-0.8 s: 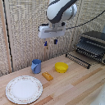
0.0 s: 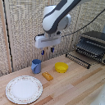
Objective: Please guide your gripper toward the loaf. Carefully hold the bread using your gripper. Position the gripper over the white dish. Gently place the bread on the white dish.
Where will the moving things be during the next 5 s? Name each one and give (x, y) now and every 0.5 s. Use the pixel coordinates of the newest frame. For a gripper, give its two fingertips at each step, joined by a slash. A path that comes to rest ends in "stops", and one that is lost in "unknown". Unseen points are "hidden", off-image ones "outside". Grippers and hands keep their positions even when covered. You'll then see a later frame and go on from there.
small orange-brown bread loaf: (48, 76) (48, 76) (48, 76) (48, 76) (48, 76) (48, 74) (47, 66) (43, 63) (35, 70) (28, 79) (27, 85)
gripper: (53, 52)/(44, 54) (53, 61)/(45, 63) (53, 69)/(45, 72) (53, 75)/(45, 78) (53, 76)/(45, 80) (52, 76)/(47, 78) (51, 65)/(46, 67) (48, 61)/(42, 63) (39, 70)/(32, 72) (31, 79)/(24, 82) (31, 85)/(24, 88)

